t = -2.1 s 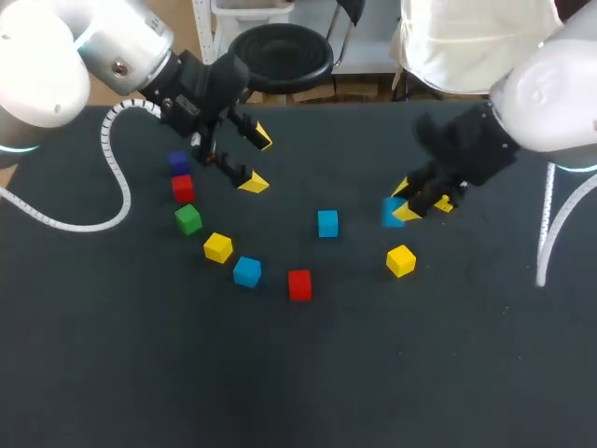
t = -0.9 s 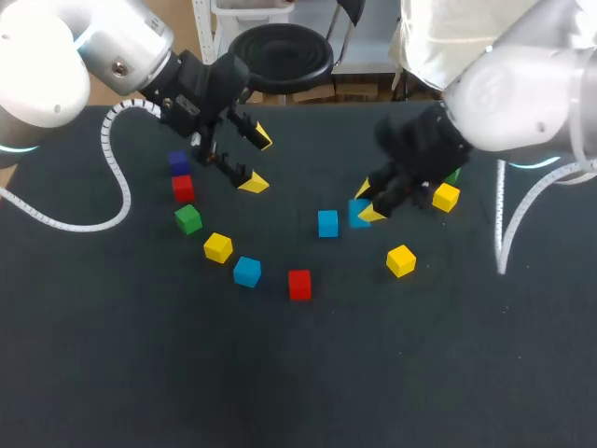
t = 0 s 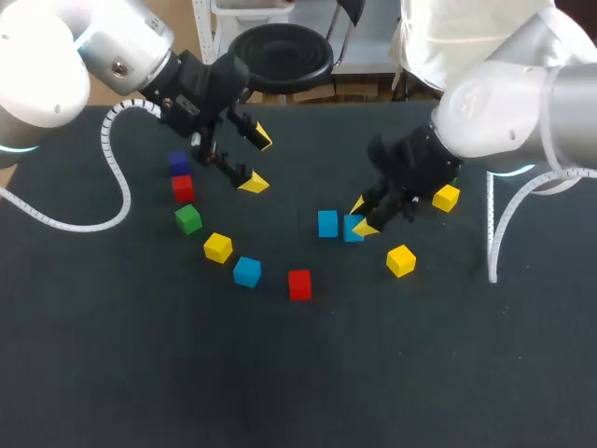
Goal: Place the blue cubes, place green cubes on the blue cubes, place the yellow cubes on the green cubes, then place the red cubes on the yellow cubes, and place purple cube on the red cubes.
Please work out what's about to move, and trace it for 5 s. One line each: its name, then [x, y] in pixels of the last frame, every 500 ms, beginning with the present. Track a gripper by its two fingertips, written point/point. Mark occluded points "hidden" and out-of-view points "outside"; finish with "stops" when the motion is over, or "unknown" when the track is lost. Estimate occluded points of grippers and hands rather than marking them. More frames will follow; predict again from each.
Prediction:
robot's right gripper: [358, 231]/[356, 218] [358, 232]/[356, 220] [358, 226]/[356, 213] [356, 226]/[354, 214] [357, 226]/[356, 214] [358, 228]/[356, 216] [358, 226]/[356, 214] [358, 226]/[356, 214] [359, 232]/[355, 208] [370, 228]/[365, 192] [393, 229]/[390, 188]

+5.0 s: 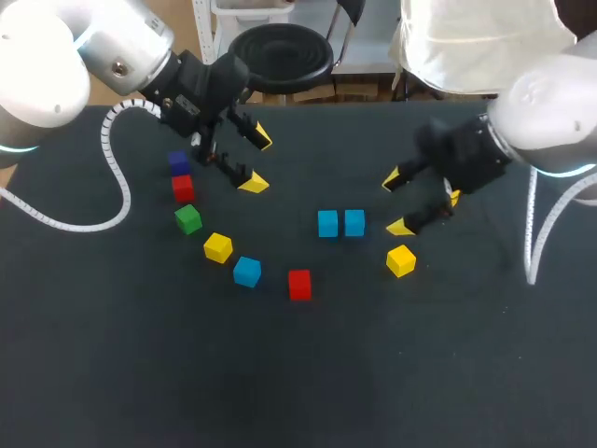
robot's left gripper: [266, 146]/[263, 186] [266, 146]/[263, 186] [266, 146]/[263, 186] [266, 146]/[263, 186] [266, 146]/[263, 186] [266, 146]/[263, 186] [266, 146]/[263, 186] [266, 165]/[256, 204] [265, 203]/[248, 242] stops
robot's right gripper: [392, 229]/[388, 189] [405, 232]/[399, 191] [410, 229]/[402, 188] [411, 225]/[404, 183] [413, 223]/[406, 182] [413, 223]/[406, 182] [406, 203]/[398, 163] stops

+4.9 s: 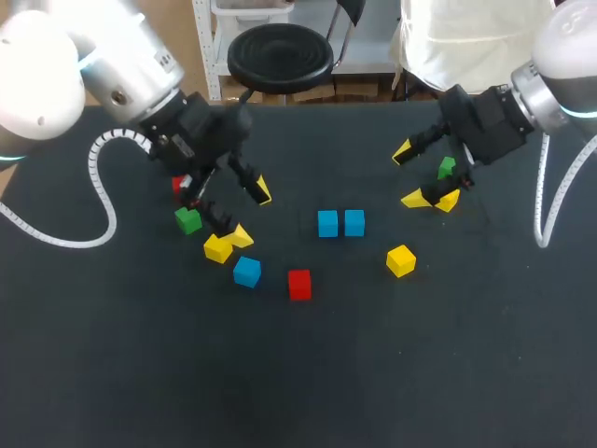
robot's left gripper: [265, 202]/[248, 242] [234, 237]/[213, 280] [231, 253]/[212, 303] [260, 244]/[242, 293] [250, 246]/[237, 291] [250, 252]/[239, 297] [250, 256]/[242, 292] [253, 262]/[243, 298] [252, 264]/[241, 302] [249, 266]/[241, 302] [250, 273]/[246, 295]

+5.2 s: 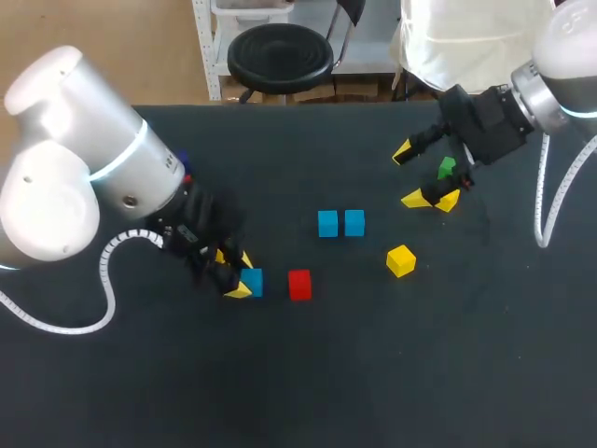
blue cube: [251, 283] [257, 278] [268, 257] [278, 248] [281, 245] [291, 232] [288, 232] [294, 229] [302, 224] stops
robot's left gripper: [249, 274]/[246, 293] [254, 271]/[252, 286] [264, 249]/[262, 264] [274, 240]/[272, 255] [276, 234]/[275, 249] [288, 223]/[287, 238] [283, 226]/[284, 240] [292, 217]/[292, 232] [298, 219]/[297, 233] [294, 228]/[294, 241] [294, 221]/[294, 234]

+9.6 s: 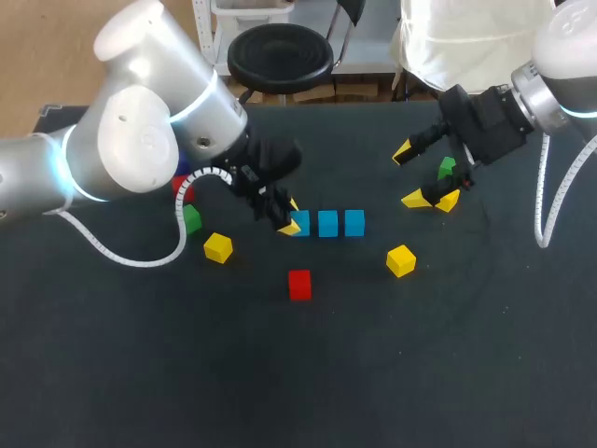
robot's left gripper: [295, 217]/[295, 230] [296, 217]/[296, 230] [296, 214]/[296, 233] [295, 192]/[296, 229] [274, 183]/[271, 218] [259, 167]/[257, 198] [259, 166]/[255, 193] [248, 146]/[247, 178] [241, 142]/[242, 175] stops
robot's right gripper: [405, 202]/[397, 162] [405, 202]/[397, 162] [405, 202]/[397, 162] [405, 202]/[397, 162] [405, 202]/[397, 162] [405, 202]/[397, 162] [405, 202]/[397, 162] [405, 202]/[397, 162] [406, 200]/[399, 160] [455, 183]/[457, 141] [456, 178]/[452, 140]

